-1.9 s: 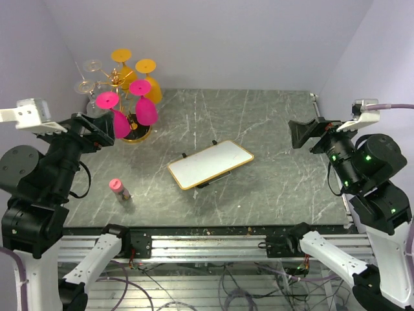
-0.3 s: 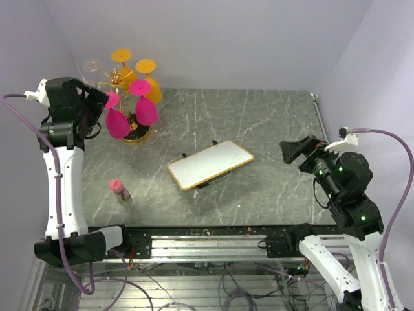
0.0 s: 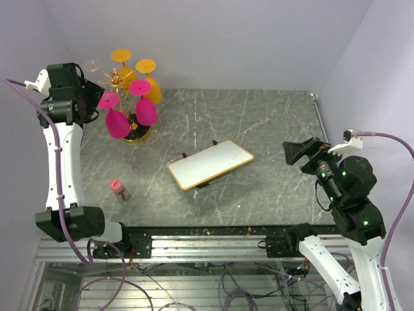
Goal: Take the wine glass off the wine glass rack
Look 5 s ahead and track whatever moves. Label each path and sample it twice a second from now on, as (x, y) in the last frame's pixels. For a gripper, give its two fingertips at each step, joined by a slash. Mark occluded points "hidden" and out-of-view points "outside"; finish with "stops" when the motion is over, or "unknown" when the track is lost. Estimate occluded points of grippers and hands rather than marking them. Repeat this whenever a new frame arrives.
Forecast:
pink wine glass: (115, 117) (115, 117) (113, 118) (108, 119) (108, 117) (110, 114) (107, 114) (95, 118) (93, 95) (125, 59) (191, 91)
robot's left gripper: (91, 111)/(100, 92) (96, 112)/(100, 103) (97, 111)/(101, 102) (100, 102)/(101, 100) (101, 95)/(101, 95) (102, 89)/(102, 89) (97, 90)/(97, 90) (85, 92)/(85, 92) (53, 95)/(53, 95) (125, 48)/(125, 48) (184, 89)/(184, 89)
robot's right gripper: (285, 141)/(306, 148) (289, 140)/(310, 147) (290, 141)/(311, 148) (290, 141)/(311, 149) (291, 141)/(311, 149) (291, 141)/(312, 149) (291, 142)/(311, 150) (290, 141)/(310, 150) (280, 140)/(299, 147) (244, 134)/(255, 132) (237, 112)/(231, 107)

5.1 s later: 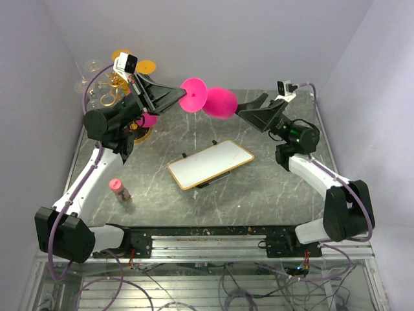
pink wine glass: (208, 100) (228, 106) (269, 83) (287, 127) (293, 146) (290, 153) stops
robot's left gripper: (185, 91)/(185, 91) (189, 94)/(188, 94) (185, 106)/(185, 102) (167, 120)/(179, 113) (155, 130)/(170, 120) (151, 132)/(167, 121) (147, 131)/(163, 121) (142, 131)/(158, 119) (133, 135)/(145, 116) (123, 108)/(130, 87) (128, 97)/(132, 81)
robot's right gripper: (239, 111)/(230, 107) (251, 109)/(250, 109) (284, 83)/(284, 84) (287, 114)/(288, 115) (291, 134)/(291, 134) (286, 140)/(287, 140) (286, 140)/(289, 143) (290, 116)/(307, 136) (304, 119)/(318, 141) (307, 118)/(320, 140) (310, 118)/(323, 140)

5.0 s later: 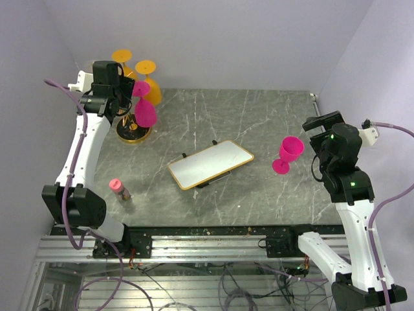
pink wine glass: (143, 106) (143, 106) (134, 112) (136, 109) (129, 107) (143, 109) (175, 113) (202, 116) (213, 121) (225, 127) (254, 124)
robot's left gripper: (129, 98)/(132, 82) (131, 96)/(132, 90) (129, 87)/(129, 86) (129, 85)/(129, 85) (119, 83)/(119, 83) (118, 89)/(118, 89) (142, 97)/(142, 97) (183, 109)/(183, 109) (187, 116)/(187, 116) (193, 115)/(190, 115) (196, 120)/(191, 119)
robot's right gripper: (310, 118)/(323, 140) (311, 118)/(324, 141) (312, 118)/(325, 141) (313, 118)/(325, 141) (312, 118)/(325, 141) (309, 118)/(322, 140) (288, 115)/(303, 131) (249, 117)/(254, 120) (249, 123)/(241, 120) (246, 129)/(245, 129) (268, 99)/(268, 99)

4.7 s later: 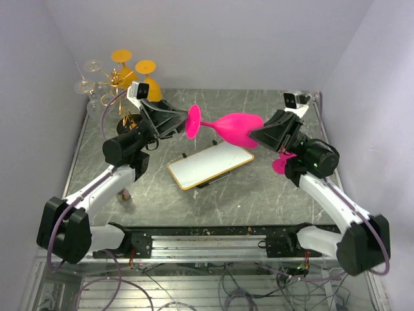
pink wine glass: (227, 128) (266, 123) (306, 118) (323, 125) (315, 138) (310, 143) (308, 140) stops
robot's left gripper: (198, 115)/(188, 116) (195, 121)/(194, 119) (190, 126)/(196, 124) (176, 123)/(187, 125) (174, 127)/(187, 129) (169, 130)/(182, 134) (162, 131)/(177, 134) (152, 112)/(172, 108) (102, 93)/(117, 77) (76, 97)/(82, 76) (75, 99)/(78, 80)
robot's right gripper: (248, 132)/(248, 132) (279, 98)/(279, 98) (314, 94)/(314, 95) (323, 112)/(323, 112) (313, 127)/(314, 128) (309, 132)/(309, 133) (310, 126)/(315, 134) (300, 100)/(316, 118) (278, 100)/(298, 116) (276, 108)/(296, 122) (283, 104)/(303, 119)

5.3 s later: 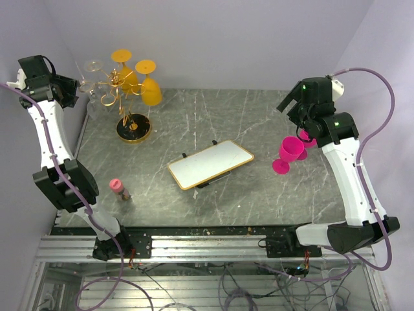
clear wine glass: (92, 102) (92, 102) (91, 105) (87, 108) (89, 101) (90, 95) (91, 95) (77, 102) (73, 93) (121, 38) (175, 69)
robot's left gripper: (77, 97)/(79, 85) (78, 92)/(79, 87) (77, 89)/(78, 87) (77, 85)/(77, 84) (82, 75)/(82, 75) (84, 71)/(84, 71) (81, 71)/(81, 71) (58, 77)/(58, 77) (35, 85)/(35, 85) (137, 33)/(137, 33) (203, 86)/(203, 86)
robot's right gripper: (283, 105)/(303, 120) (284, 106)/(304, 121) (285, 106)/(305, 121) (284, 106)/(304, 121) (284, 107)/(304, 122) (284, 106)/(304, 122) (284, 106)/(304, 122) (284, 107)/(304, 123) (273, 108)/(291, 119) (253, 108)/(270, 108) (244, 100)/(243, 92)

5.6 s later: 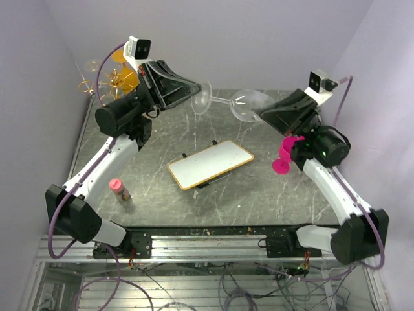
clear wine glass: (235, 104) (267, 73) (269, 98) (269, 120) (270, 126) stops
robot's left gripper: (202, 89)/(202, 89) (203, 88)/(199, 85) (189, 91)/(197, 87) (171, 92)/(186, 87) (158, 97)/(176, 90) (146, 97)/(166, 87) (134, 80)/(152, 65) (136, 75)/(148, 61) (134, 72)/(143, 61) (135, 74)/(141, 67) (139, 68)/(140, 67)
robot's right gripper: (259, 110)/(258, 108) (276, 78)/(276, 78) (272, 87)/(272, 88) (267, 109)/(268, 110) (265, 119)/(266, 120) (264, 120)/(265, 122) (263, 103)/(276, 121) (274, 96)/(290, 116) (277, 96)/(293, 116) stops

